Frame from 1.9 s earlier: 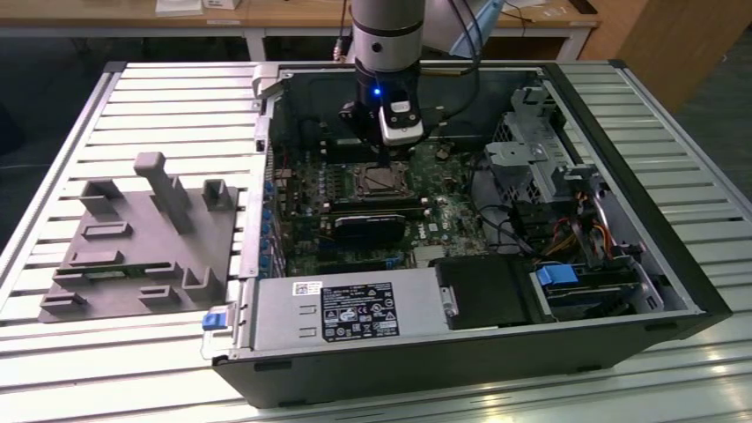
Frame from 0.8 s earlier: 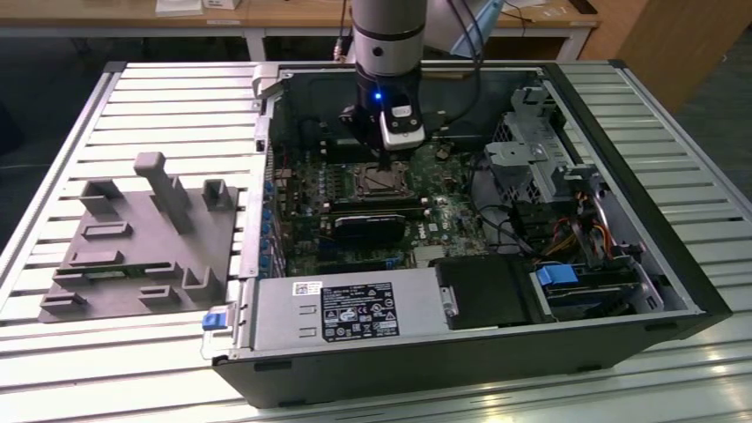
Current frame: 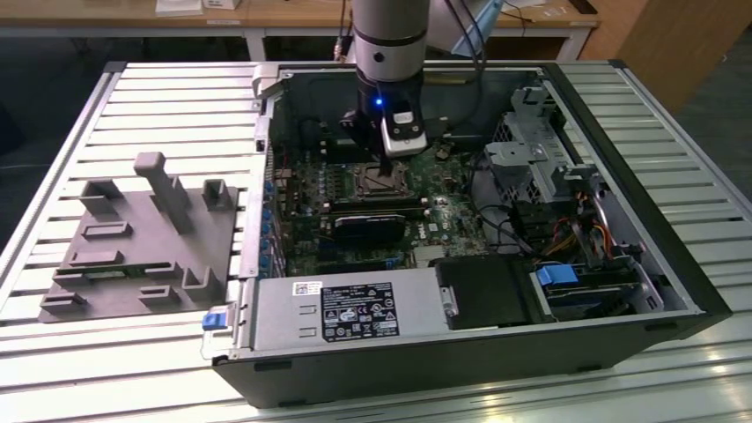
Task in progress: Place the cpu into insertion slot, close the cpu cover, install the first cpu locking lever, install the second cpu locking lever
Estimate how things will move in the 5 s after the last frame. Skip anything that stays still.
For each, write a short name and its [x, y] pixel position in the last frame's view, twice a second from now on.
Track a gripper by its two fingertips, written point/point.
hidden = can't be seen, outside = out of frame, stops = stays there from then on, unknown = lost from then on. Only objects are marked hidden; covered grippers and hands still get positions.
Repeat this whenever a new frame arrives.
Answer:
gripper: [389, 172]/[388, 172] [390, 177]/[389, 177] [390, 181]/[390, 181] [390, 183]/[390, 183] [390, 183]/[389, 183] [389, 185]/[388, 185] [386, 187]/[386, 187] [383, 190]/[383, 190] [380, 193]/[380, 193] [377, 194]/[377, 194] [375, 194]/[374, 194]

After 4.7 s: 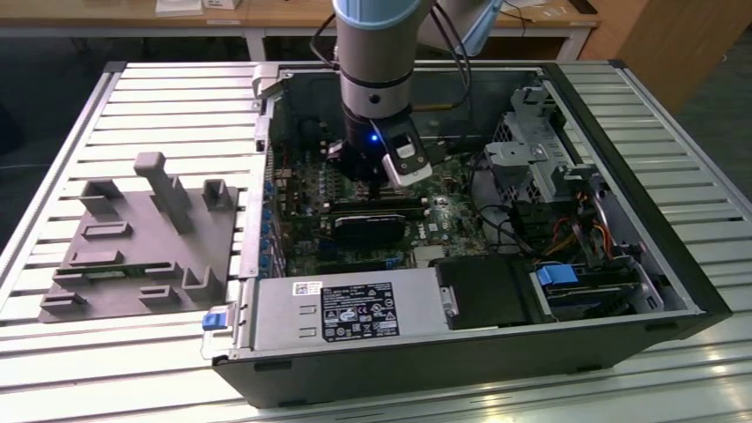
gripper: [376, 195]/[376, 195] [374, 194]/[373, 194] [371, 196]/[371, 196] [369, 196]/[369, 196] [367, 196]/[366, 196] [365, 195]/[364, 195] [364, 196]/[364, 196] [363, 196]/[363, 196] [360, 195]/[360, 195] stops

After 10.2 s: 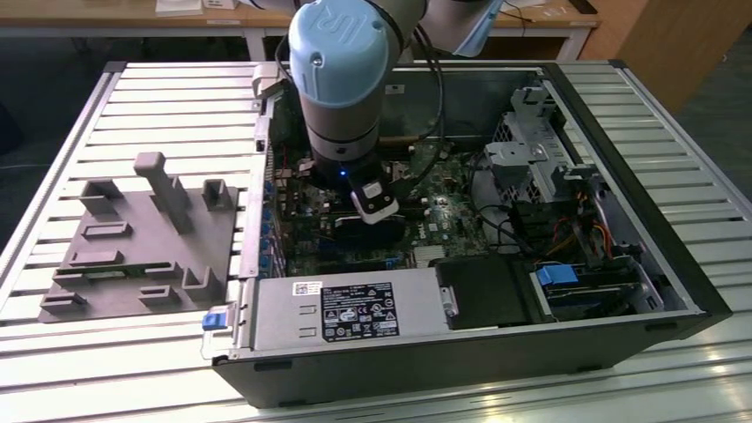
gripper: [349, 195]/[349, 195] [349, 195]/[349, 195] [351, 197]/[351, 197] [351, 195]/[351, 195] [351, 190]/[351, 190] [351, 186]/[351, 186] [354, 185]/[353, 185] [363, 185]/[363, 185] [373, 184]/[373, 184] [377, 185]/[377, 185] [380, 187]/[379, 187]

